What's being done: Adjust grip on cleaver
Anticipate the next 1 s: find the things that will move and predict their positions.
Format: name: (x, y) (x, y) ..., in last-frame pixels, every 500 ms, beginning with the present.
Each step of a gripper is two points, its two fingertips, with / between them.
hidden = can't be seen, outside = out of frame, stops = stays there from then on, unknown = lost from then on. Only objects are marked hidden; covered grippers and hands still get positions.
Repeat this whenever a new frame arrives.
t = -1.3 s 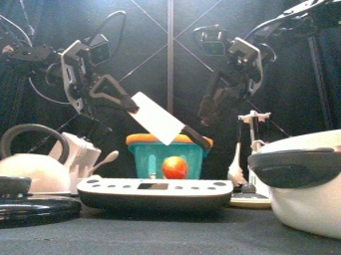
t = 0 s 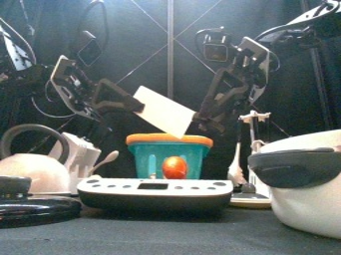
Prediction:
right gripper: (197, 120)/(204, 129) (204, 131)/(207, 130) (201, 128)/(205, 128)

